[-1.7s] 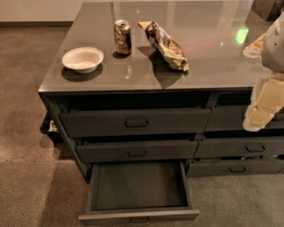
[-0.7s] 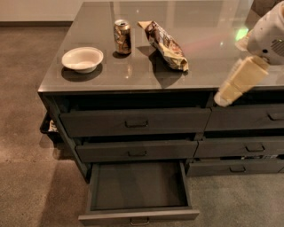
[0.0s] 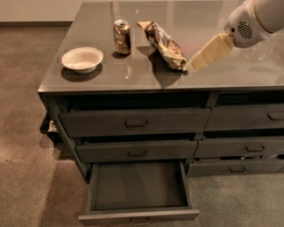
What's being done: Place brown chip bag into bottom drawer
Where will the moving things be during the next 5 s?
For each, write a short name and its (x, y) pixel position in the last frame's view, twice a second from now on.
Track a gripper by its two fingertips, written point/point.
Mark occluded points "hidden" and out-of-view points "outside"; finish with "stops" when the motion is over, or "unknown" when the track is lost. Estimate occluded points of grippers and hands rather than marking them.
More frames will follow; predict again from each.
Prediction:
brown chip bag: (166, 46) (166, 46) (166, 46) (166, 46) (166, 46) (165, 45) (164, 45) (161, 44) (157, 45) (172, 41) (192, 38)
robot gripper: (189, 67)/(226, 31) (189, 66)/(226, 30) (176, 60)/(212, 28) (158, 52)/(191, 25) (146, 50)/(177, 28) (143, 53)/(172, 34) (148, 54)/(169, 38) (154, 53)/(166, 42) (158, 49)/(162, 43) (176, 41)/(179, 36) (198, 35)/(199, 29)

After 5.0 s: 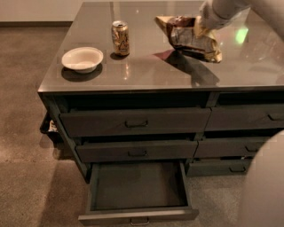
brown chip bag: (192, 38) (206, 36) (217, 39) (223, 47) (224, 54) (220, 62) (209, 73) (189, 95) (156, 129) (126, 159) (112, 172)
robot gripper: (198, 35)/(199, 29) (215, 31)/(217, 24) (230, 35)/(232, 28) (241, 44)/(243, 37) (242, 51)/(244, 43) (239, 58)/(242, 50) (231, 69)/(234, 60) (215, 90)/(218, 81) (180, 124)/(182, 116) (145, 154)/(146, 147) (126, 168)/(127, 161)

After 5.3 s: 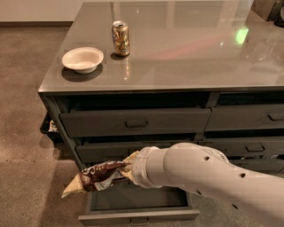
brown chip bag: (108, 175) (113, 171) (125, 165) (114, 162) (100, 168) (98, 172) (96, 174) (98, 174) (100, 175) (101, 176) (106, 179)
robot gripper: (118, 171)/(120, 164) (124, 168)/(125, 162) (135, 164)/(135, 158) (119, 163)/(119, 158) (104, 165)/(103, 161) (101, 170)/(100, 166) (99, 172)/(99, 168) (102, 172)/(101, 168) (104, 173)/(103, 169) (106, 175)/(105, 171) (112, 180)/(111, 176)

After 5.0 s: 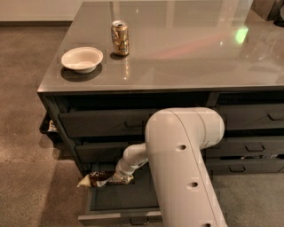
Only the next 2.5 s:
brown chip bag: (106, 179) (113, 184) (114, 188) (112, 189) stops
robot gripper: (112, 180)/(111, 176) (119, 185)/(119, 181) (120, 190)/(120, 186) (118, 192)/(118, 187) (116, 193)/(117, 187) (116, 194)/(117, 186)

